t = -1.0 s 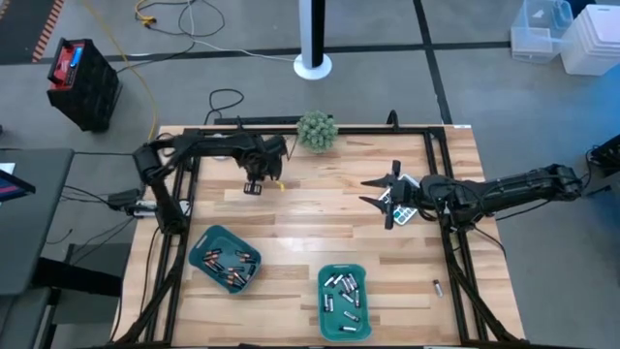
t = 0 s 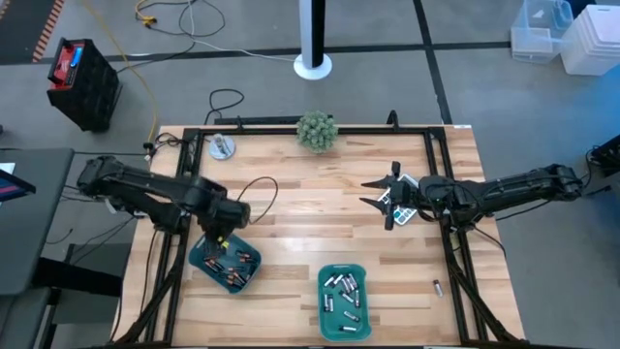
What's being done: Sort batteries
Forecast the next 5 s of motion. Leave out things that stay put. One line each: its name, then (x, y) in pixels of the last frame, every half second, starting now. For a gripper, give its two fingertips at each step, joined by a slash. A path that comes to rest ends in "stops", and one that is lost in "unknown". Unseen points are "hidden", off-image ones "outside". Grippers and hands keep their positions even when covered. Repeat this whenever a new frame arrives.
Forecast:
silver and black battery: (438, 288) (438, 288) (438, 288) (438, 288) hidden hidden hidden hidden hidden (386, 273) (355, 286)
robot's left gripper: (221, 234)/(221, 236) (221, 229)/(223, 241) (273, 220)/(276, 232) (302, 206)/(303, 218) (304, 197)/(306, 208) (305, 199)/(307, 210) (305, 199)/(306, 210) (305, 199)/(306, 211) (304, 197)/(306, 209) (292, 208)/(291, 220) (262, 208)/(263, 222)
robot's right gripper: (360, 199)/(362, 185) (361, 205)/(362, 192) (375, 227)/(377, 214) (413, 261)/(417, 250) (434, 287)/(442, 278) (433, 292)/(443, 281) (435, 291)/(439, 287) (430, 283)/(431, 283) (408, 266)/(408, 266) (385, 273)/(385, 273) (356, 289)/(354, 279)

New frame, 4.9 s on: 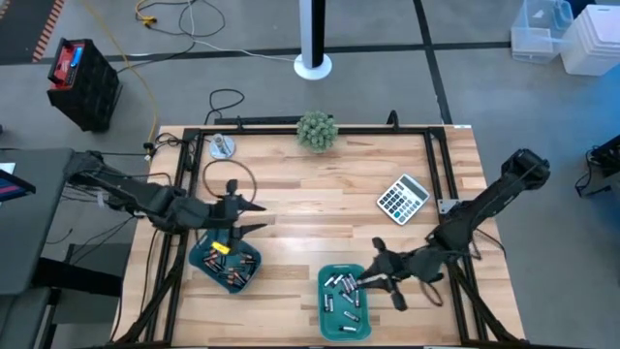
silver and black battery: (359, 283) (337, 300) stops
robot's left gripper: (267, 209)/(268, 222) (254, 206)/(255, 219) (262, 210)/(262, 210) (253, 197)/(253, 197) (248, 200)/(248, 200) (240, 199)/(240, 199) (244, 205)/(244, 205) (244, 206)/(244, 206) (248, 211)/(248, 211) stops
robot's right gripper: (360, 288)/(358, 281) (356, 287)/(351, 270) (372, 232)/(372, 231) (383, 214)/(383, 214) (398, 210)/(398, 210) (397, 211)/(397, 211) (395, 212)/(395, 212) (389, 215)/(389, 215) stops

